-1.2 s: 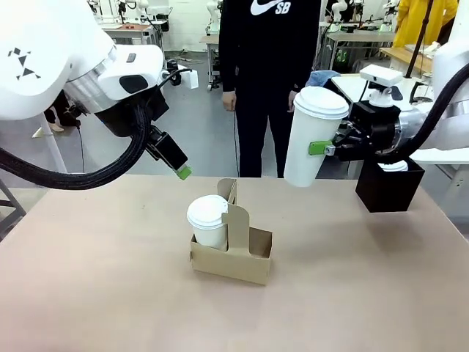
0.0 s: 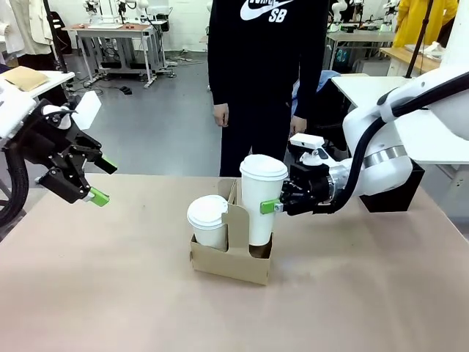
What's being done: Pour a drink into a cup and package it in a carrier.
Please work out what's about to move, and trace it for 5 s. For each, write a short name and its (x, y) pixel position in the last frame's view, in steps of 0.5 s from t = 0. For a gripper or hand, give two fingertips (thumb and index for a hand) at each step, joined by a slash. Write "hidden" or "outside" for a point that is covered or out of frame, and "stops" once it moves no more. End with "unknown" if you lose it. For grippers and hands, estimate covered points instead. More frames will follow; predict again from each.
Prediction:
white lidded paper cup: (262, 199) (254, 217) (255, 230) stops
hand on the left: (226, 124)/(223, 126) (202, 142)/(199, 144) (191, 153)/(188, 156) (205, 164)/(201, 168) (207, 173)/(203, 177) (193, 177)/(188, 181) (192, 179)/(187, 183) (202, 180)/(195, 185) (219, 182)/(207, 189) (235, 184)/(219, 192) (242, 190)/(228, 197)
hand on the right: (292, 133)/(295, 136) (276, 139)/(280, 141) (273, 150)/(276, 152) (289, 160)/(293, 163) (293, 168)/(295, 172) (283, 173)/(286, 176) (282, 175)/(287, 178) (287, 175)/(290, 177) (293, 171)/(294, 174) (299, 168)/(299, 172) (295, 159)/(294, 164)
robot's right gripper: (243, 194)/(260, 205) (235, 212)/(252, 226) (237, 226)/(253, 243) (239, 224)/(259, 244) (258, 208)/(277, 229) (322, 196)/(330, 209) (406, 191)/(397, 198) stops

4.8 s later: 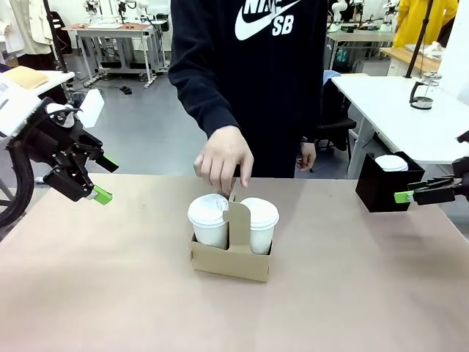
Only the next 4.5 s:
white lidded paper cup: (256, 233) (261, 217) (276, 160) hidden (440, 92) hidden hidden hidden hidden hidden
white lidded paper cup: (211, 227) (219, 211) (265, 145) (360, 101) (402, 94) (426, 94) (430, 96) stops
brown cardboard cup carrier: (232, 239) (238, 223) (274, 154) (356, 107) (408, 99) (435, 97) stops
hand on the left: (245, 186)/(226, 194) (246, 179)/(236, 185) (289, 112)/(280, 117) (369, 73)/(361, 77) (426, 71)/(425, 76) (452, 70)/(455, 77) (452, 71)/(458, 79) (412, 86)/(406, 95) (299, 144)/(306, 150) (325, 144)/(332, 149)
hand on the right: (303, 166)/(301, 170) (289, 152)/(288, 156) (295, 143)/(292, 148) (298, 122)/(295, 127) outside outside outside outside outside outside

